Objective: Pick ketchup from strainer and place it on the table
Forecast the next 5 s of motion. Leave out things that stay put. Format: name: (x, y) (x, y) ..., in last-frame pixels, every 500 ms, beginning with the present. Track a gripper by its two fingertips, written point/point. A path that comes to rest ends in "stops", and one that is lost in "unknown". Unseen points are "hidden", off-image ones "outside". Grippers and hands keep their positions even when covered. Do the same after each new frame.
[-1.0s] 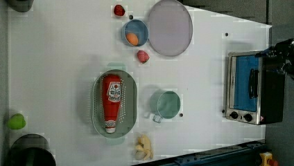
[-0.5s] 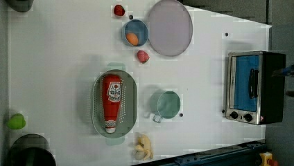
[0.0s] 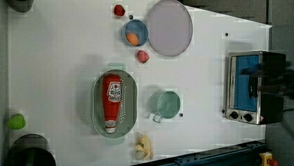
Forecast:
red ketchup bottle: (112, 101) (112, 101) (112, 101) (112, 101) (112, 101) (112, 101) (112, 100) (124, 108) (157, 89) (196, 81) (236, 72)
black robot gripper: (241, 72)/(256, 91) (169, 97)/(178, 98) (132, 104)/(141, 107) (114, 105)/(124, 108) (108, 102)/(122, 104) (102, 99)/(119, 100) (104, 96)/(118, 97) (114, 102)/(129, 104) (148, 83)/(165, 86) (190, 74)/(206, 79) (231, 65)/(246, 72)

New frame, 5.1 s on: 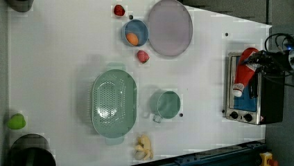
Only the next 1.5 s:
red ketchup bottle: (245, 70) (226, 74) (207, 78) (190, 82)
black robot gripper: (241, 63)/(256, 71) (223, 68)/(236, 74) (205, 73)/(216, 77) (190, 78)/(199, 80)

